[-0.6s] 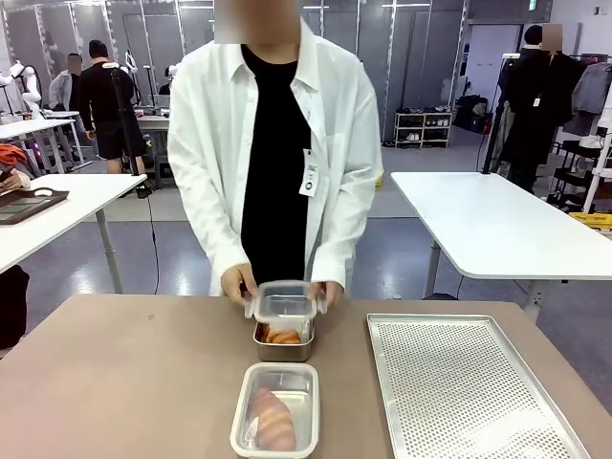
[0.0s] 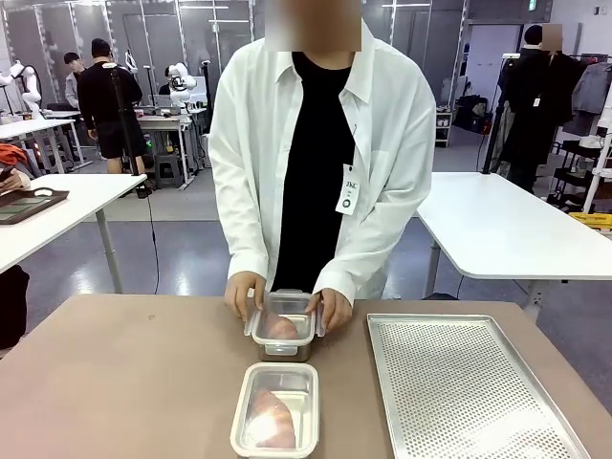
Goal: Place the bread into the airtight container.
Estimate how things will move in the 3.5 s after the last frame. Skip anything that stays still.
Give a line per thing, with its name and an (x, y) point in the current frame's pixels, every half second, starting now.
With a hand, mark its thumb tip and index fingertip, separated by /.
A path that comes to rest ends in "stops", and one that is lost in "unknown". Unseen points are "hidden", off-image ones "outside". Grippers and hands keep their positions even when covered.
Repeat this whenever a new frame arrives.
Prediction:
human hand on the left: (259, 309)/(245, 320) (270, 321)/(261, 334) (281, 333)/(277, 348) (265, 318)/(262, 330) (231, 286)/(226, 290) (239, 288)/(233, 292) (247, 290)/(240, 294) (254, 293)/(248, 296)
human hand on the right: (308, 312)/(323, 328) (298, 308)/(306, 323) (287, 304)/(289, 318) (316, 289)/(319, 303) (371, 266)/(382, 279) (371, 277)/(379, 287) (371, 288)/(376, 295) (371, 298)/(374, 302)

